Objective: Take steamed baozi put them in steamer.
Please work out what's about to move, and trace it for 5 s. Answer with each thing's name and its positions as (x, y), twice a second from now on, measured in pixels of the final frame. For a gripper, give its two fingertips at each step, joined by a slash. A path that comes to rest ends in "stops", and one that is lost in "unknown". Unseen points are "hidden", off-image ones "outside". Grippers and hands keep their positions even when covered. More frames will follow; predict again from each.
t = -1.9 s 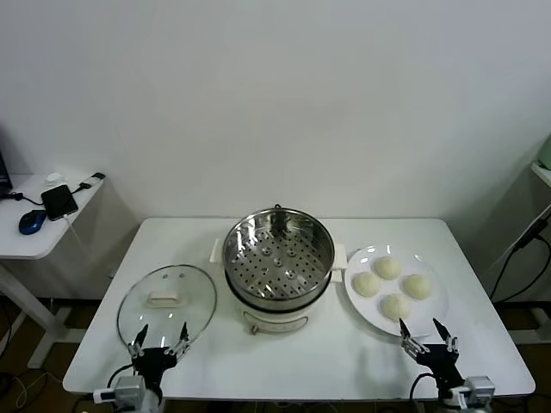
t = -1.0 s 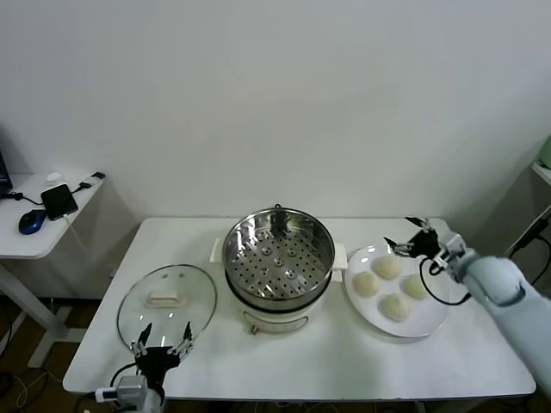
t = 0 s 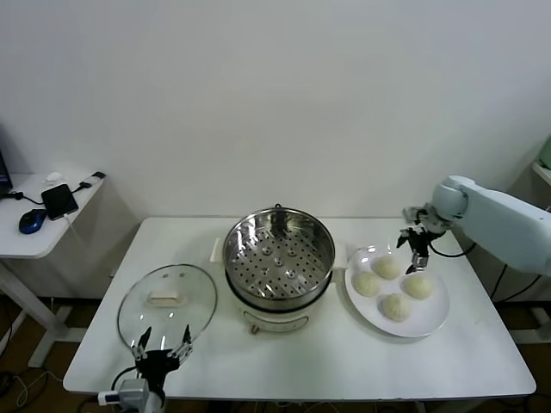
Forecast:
white baozi: (387, 268) (387, 268) (387, 263) (371, 242) (306, 219) (290, 236) (280, 237) stops
robot's right gripper: (398, 250)/(405, 277) (391, 255)/(394, 280) (388, 259)/(390, 277) (356, 204)/(363, 224) (292, 223)/(313, 236) (277, 231)/(298, 237) (267, 232)/(295, 240) (292, 205)/(322, 220) (375, 232)/(393, 260) (378, 264)/(386, 293) (370, 269)/(375, 297)

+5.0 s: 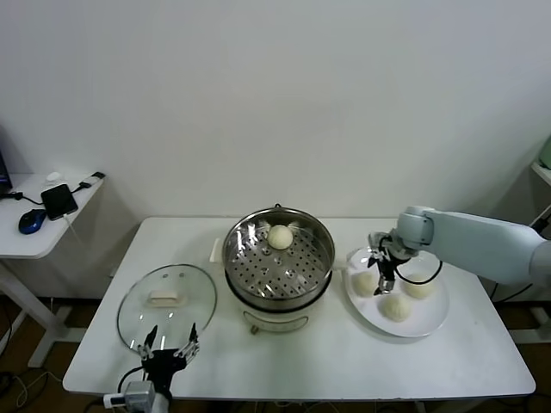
white baozi: (367, 284) (365, 281) (368, 237) (293, 216) (258, 245) (252, 258) stops
white baozi: (395, 307) (395, 307) (395, 307) (395, 307) (395, 307) (395, 307) (395, 307) (395, 307) (395, 307) (395, 307) (390, 288)
robot's left gripper: (157, 326)/(194, 323) (160, 325)/(197, 322) (164, 321)/(201, 319) (168, 318)/(205, 317) (166, 317)/(204, 315) (168, 315)/(205, 313) (169, 314)/(206, 312) (166, 313)/(204, 312) (162, 319)/(200, 316) stops
robot's right gripper: (370, 269)/(375, 297) (368, 269)/(371, 290) (360, 210)/(363, 232) (281, 216)/(282, 241) (260, 237)/(259, 261) (255, 243)/(254, 271) (286, 218)/(290, 248) (390, 245)/(400, 276) (407, 283)/(415, 314) (399, 290)/(405, 321) (392, 294)/(397, 317)

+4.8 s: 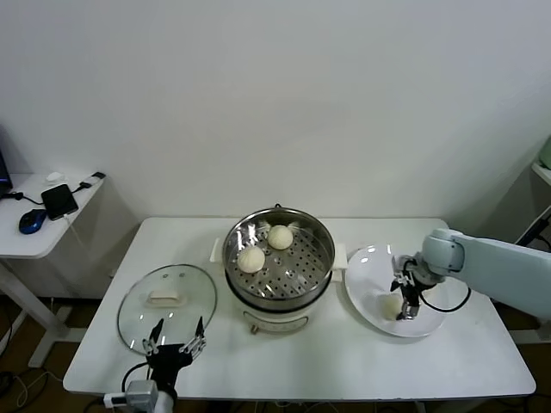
white baozi: (395, 307) (381, 258) (355, 239) (310, 265) (281, 282) (275, 284) stops
white baozi: (418, 286) (418, 286) (418, 286) (418, 286) (418, 286) (418, 286) (418, 286) (418, 286) (418, 286) (418, 286) (412, 275)
robot's right gripper: (393, 293)/(398, 319) (390, 265)/(397, 287) (312, 207)/(332, 226) (275, 265)/(302, 273) (265, 282)/(293, 289) (268, 266)/(301, 278) (364, 211)/(388, 238) (420, 251)/(434, 281) (420, 267)/(430, 295) (416, 273)/(423, 297) (415, 270)/(421, 291)

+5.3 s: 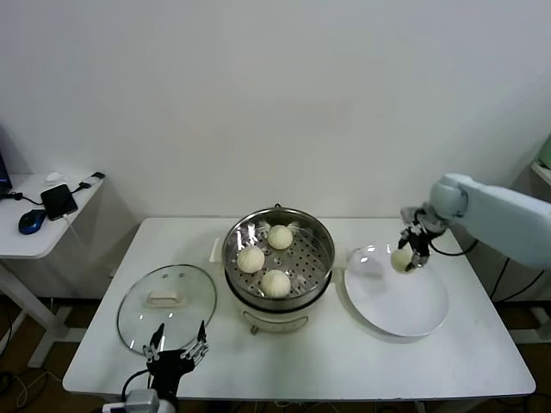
white baozi: (404, 260) (346, 229) (307, 242) (304, 259) stops
robot's left gripper: (164, 324)/(202, 321) (166, 318)/(205, 315) (165, 318)/(203, 315) (166, 318)/(204, 314) (163, 316)/(202, 313) (160, 310)/(199, 307) (157, 299)/(197, 299) (136, 294)/(175, 302) (139, 299)/(161, 314) (152, 290)/(163, 306) (155, 279)/(163, 295)
robot's right gripper: (398, 245)/(405, 267) (330, 208)/(337, 231) (306, 240)/(312, 262) (302, 248)/(309, 275) (284, 207)/(286, 237) (331, 137)/(314, 163) (397, 180)/(369, 192) (417, 276)/(388, 280) (428, 300)/(396, 301) (426, 298)/(395, 299) (425, 294)/(393, 295)

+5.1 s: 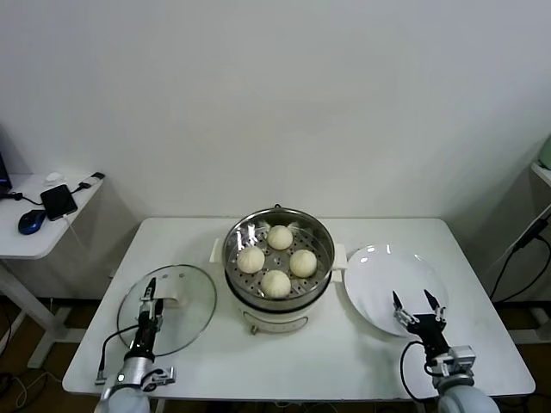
glass lid with white handle: (167, 309) (167, 309) (160, 306) (135, 277) (187, 253) (252, 247) (282, 253) stops
robot's left gripper: (155, 279)/(162, 294) (157, 284)/(161, 292) (154, 286)/(155, 287) (122, 256)/(124, 258) (168, 223)/(170, 225) (241, 219)/(242, 221) (274, 223)/(275, 226) (272, 226)/(272, 228) (270, 229)/(271, 234) (266, 222)/(277, 242) (191, 233)/(228, 247)

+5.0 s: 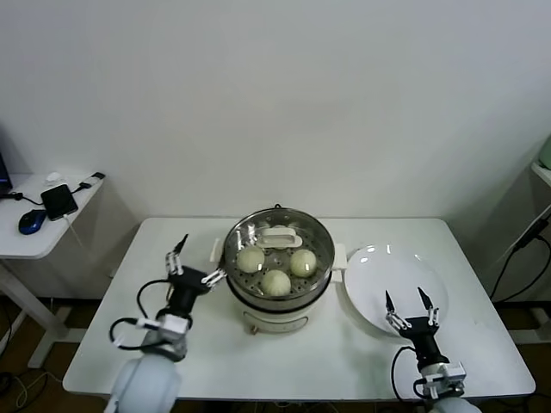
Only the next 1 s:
robot's left gripper: (191, 233)/(228, 247) (154, 280)/(188, 282) (145, 298)/(179, 297)

